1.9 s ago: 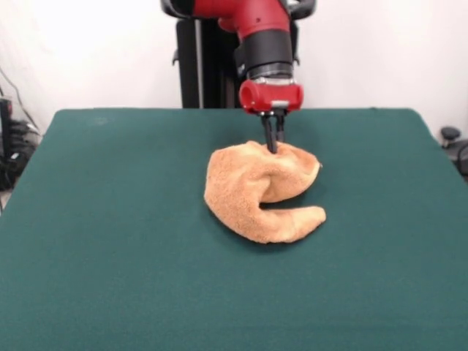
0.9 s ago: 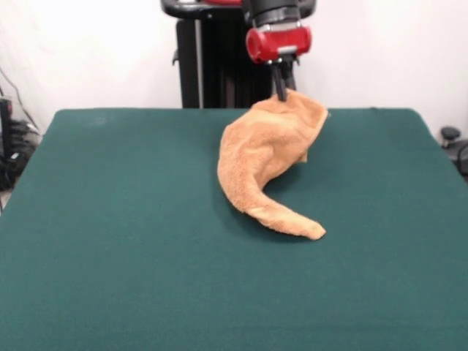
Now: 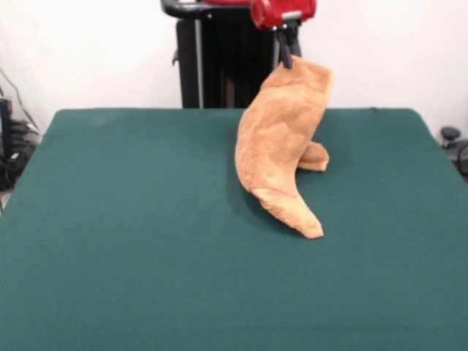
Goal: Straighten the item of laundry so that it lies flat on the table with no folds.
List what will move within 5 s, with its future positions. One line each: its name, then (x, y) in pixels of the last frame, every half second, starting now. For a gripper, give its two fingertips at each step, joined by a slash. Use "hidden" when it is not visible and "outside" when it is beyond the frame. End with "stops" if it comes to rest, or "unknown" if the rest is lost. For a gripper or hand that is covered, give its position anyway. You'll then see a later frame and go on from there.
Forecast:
orange towel: (281, 143) (274, 134) (262, 121) (239, 107) (221, 100) (208, 98) (203, 110) (201, 122) (197, 124) (193, 126) (190, 128)
robot gripper: (288, 67)/(298, 61) (259, 41)/(272, 35) (227, 19)/(241, 12) outside outside outside outside (187, 27)/(196, 21) (171, 38)/(181, 31) (163, 46)/(174, 40) (154, 52)/(166, 47)

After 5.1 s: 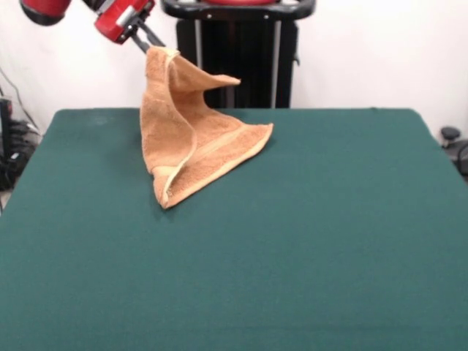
orange towel: (189, 128) (185, 129) (180, 129) (175, 129) (172, 128) (168, 127) (162, 127) (148, 138) (139, 143) (136, 147) (137, 148)
robot gripper: (151, 54)/(163, 48) (140, 60)/(151, 55) (124, 68)/(135, 63) (110, 72)/(121, 67) (102, 74)/(114, 69) (93, 74)/(104, 69) (76, 78)/(88, 73) (60, 85)/(71, 80) (43, 92)/(54, 87) (37, 98)/(48, 92) (40, 99)/(51, 93)

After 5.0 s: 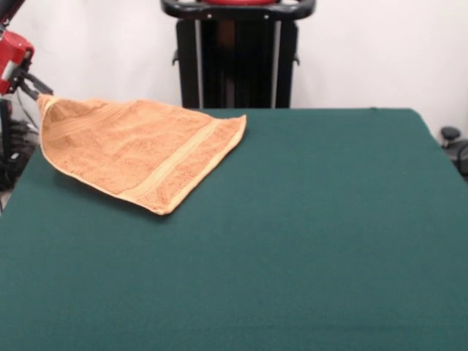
robot gripper: (40, 99)/(51, 93) (43, 102)/(56, 93) (38, 109)/(59, 87) (37, 108)/(59, 87) (29, 106)/(45, 82) (0, 74)/(16, 50) (0, 40)/(12, 19) (6, 23)/(39, 4) (33, 15)/(75, 2) (84, 16)/(131, 8) (137, 67)/(173, 61)

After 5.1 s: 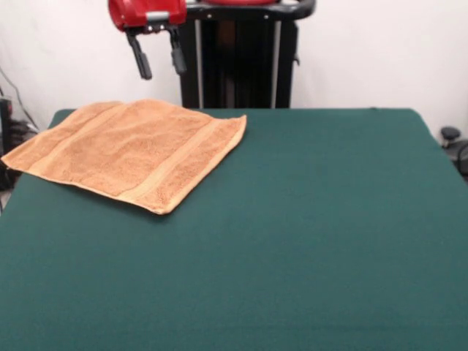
robot gripper: (147, 78)/(181, 72) (143, 85)/(173, 80) (135, 75)/(156, 72) (140, 73)/(148, 72) (136, 74)/(144, 72) (141, 82)/(150, 81) (149, 97)/(158, 95) (168, 122)/(177, 120) (182, 137)/(191, 135) (169, 139)/(177, 138) (152, 140)/(161, 139)

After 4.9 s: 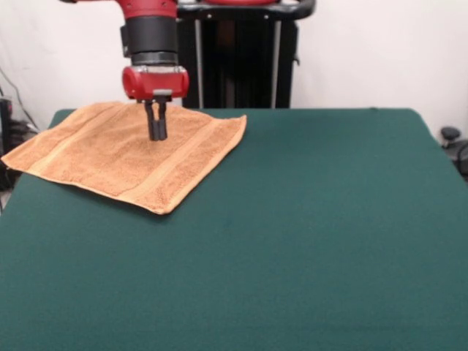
orange towel: (130, 151) (130, 151) (130, 151) (131, 152) (131, 152) (131, 152) (131, 152) (132, 153) (133, 154) (134, 155) (141, 161)
robot gripper: (154, 140)/(163, 139) (138, 141)/(147, 141) (153, 151)/(162, 151) (169, 160)/(177, 159) (169, 160)/(177, 159) (169, 160)/(177, 159) (169, 161)/(177, 160) (170, 163)/(178, 161) (171, 165)/(179, 163) (172, 166)/(180, 164) (180, 174)/(188, 172)

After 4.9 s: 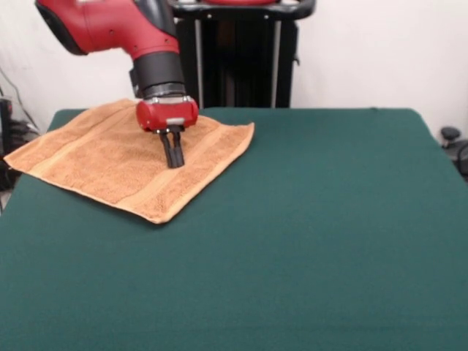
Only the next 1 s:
orange towel: (135, 156) (154, 173) (163, 181)
robot gripper: (173, 167)/(181, 165) (197, 189)/(206, 187) (217, 207)/(226, 204)

